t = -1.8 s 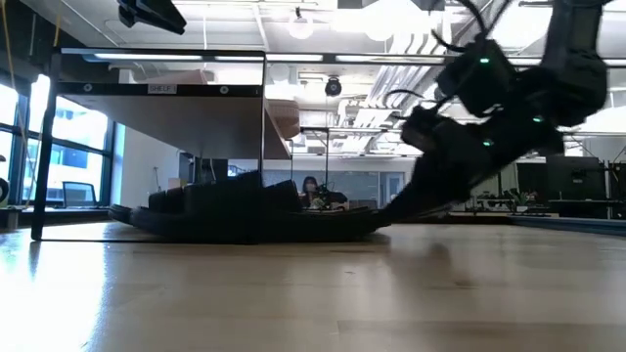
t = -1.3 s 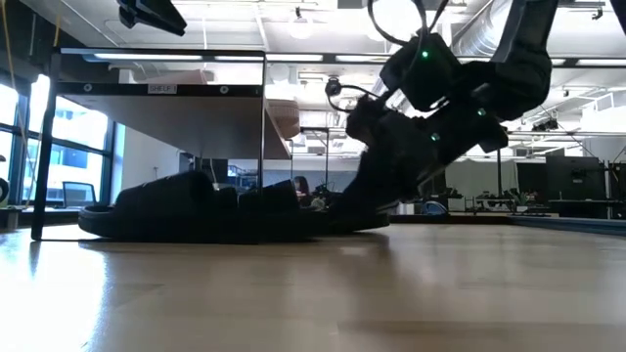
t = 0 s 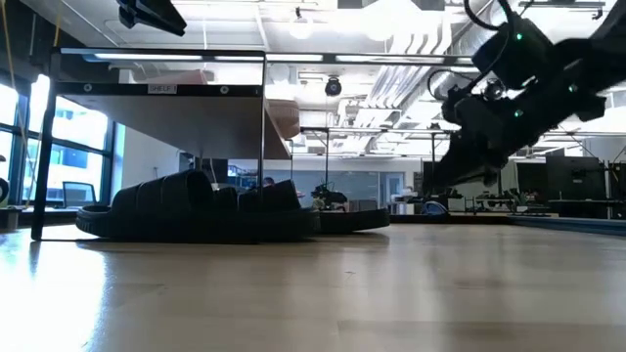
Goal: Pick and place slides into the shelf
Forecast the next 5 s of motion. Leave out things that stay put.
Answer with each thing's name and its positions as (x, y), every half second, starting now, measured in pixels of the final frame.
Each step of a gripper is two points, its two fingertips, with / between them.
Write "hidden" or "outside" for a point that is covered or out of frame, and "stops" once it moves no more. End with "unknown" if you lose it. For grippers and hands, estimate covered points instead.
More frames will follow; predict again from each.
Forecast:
black slide sandal: (196, 211) (196, 211) (180, 211) (171, 211) stops
black slide sandal: (287, 210) (287, 210) (265, 210) (252, 209) stops
robot's left gripper: (184, 36)/(187, 31) (184, 36)/(186, 31) (169, 51)/(171, 47) (128, 81)/(134, 81) (211, 66)/(214, 58) (196, 92)/(203, 86) (192, 104)/(194, 104) (127, 92)/(128, 92) (82, 116)/(82, 116) (105, 136)/(105, 136) (97, 163)/(97, 163)
robot's right gripper: (422, 188)/(422, 188) (392, 218)/(392, 218) (356, 220)/(356, 220) stops

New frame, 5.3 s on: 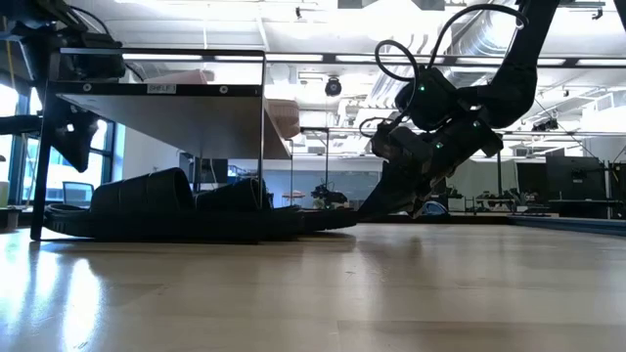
black slide sandal: (171, 211) (171, 211) (171, 211) (171, 211) (171, 211) (171, 211) (170, 211) (166, 211) (162, 211) (158, 211) (154, 210)
black slide sandal: (252, 209) (252, 209) (252, 209) (252, 209) (250, 209) (249, 208) (241, 208) (225, 209) (212, 209) (204, 209) (195, 208)
metal-framed wooden shelf: (164, 139) (164, 139) (164, 139) (164, 139) (164, 139) (164, 139) (163, 139) (160, 138) (157, 138) (154, 137) (150, 136)
robot's left gripper: (83, 172)/(83, 172) (64, 198)/(64, 198) (76, 219)/(76, 219) (101, 225)/(101, 225) (110, 227)/(110, 227) (124, 226)/(124, 226) (131, 224)/(131, 224) (133, 224)/(133, 224) (139, 222)/(139, 222) (147, 220)/(147, 220) (147, 221)/(147, 221)
robot's right gripper: (357, 217)/(357, 217) (357, 216)/(357, 216) (357, 216)/(357, 216) (356, 215)/(356, 215) (355, 214)/(355, 214) (355, 214)/(355, 214) (349, 206)/(349, 206) (321, 217)/(321, 217) (317, 213)/(317, 213) (311, 205)/(311, 205) (297, 214)/(297, 214)

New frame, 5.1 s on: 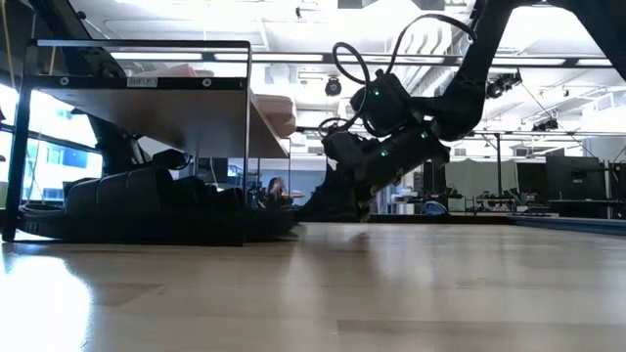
robot's right gripper: (296, 215)/(296, 215) (291, 211)/(291, 211) (297, 218)/(297, 218) (325, 206)/(325, 206) (313, 197)/(313, 197) (317, 198)/(317, 198) (310, 206)/(310, 206) stops

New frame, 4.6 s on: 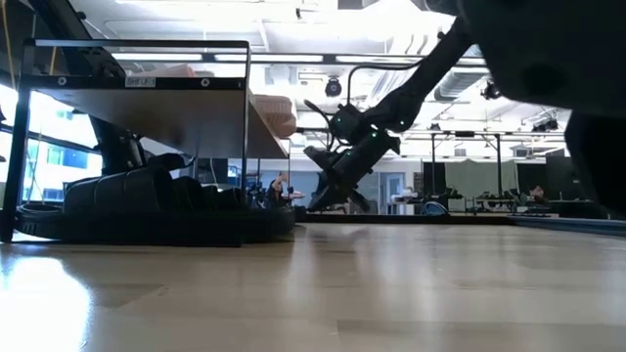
robot's left gripper: (143, 222)/(143, 222) (143, 222)/(143, 222) (143, 222)/(143, 222) (143, 222)/(143, 222) (142, 222)/(142, 222) (142, 222)/(142, 222) (142, 222)/(142, 222) (132, 224)/(132, 224) (126, 206)/(126, 206) (110, 200)/(111, 200) (123, 172)/(123, 172)

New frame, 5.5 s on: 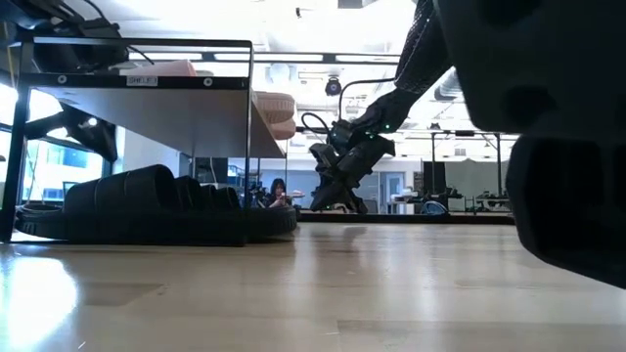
robot's left gripper: (115, 162)/(115, 162) (123, 156)/(123, 155) (165, 102)/(165, 101) outside outside outside outside outside outside outside outside
robot's right gripper: (311, 208)/(311, 208) (312, 209)/(312, 209) (319, 206)/(319, 206) (344, 136)/(344, 136) (389, 26)/(389, 26) outside outside outside outside outside outside

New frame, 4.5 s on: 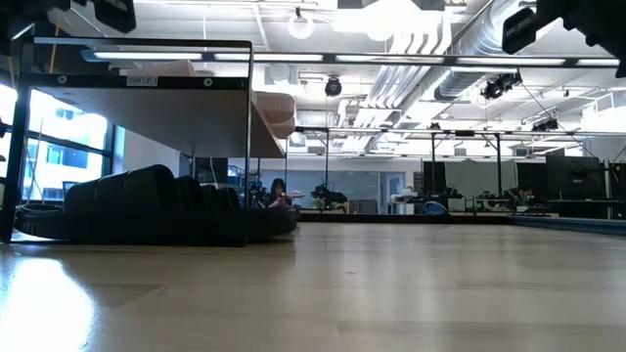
robot's left gripper: outside outside outside (138, 16)/(138, 16) (143, 56)/(143, 56) stops
robot's right gripper: outside outside outside (518, 12)/(518, 12) (511, 56)/(511, 56) stops

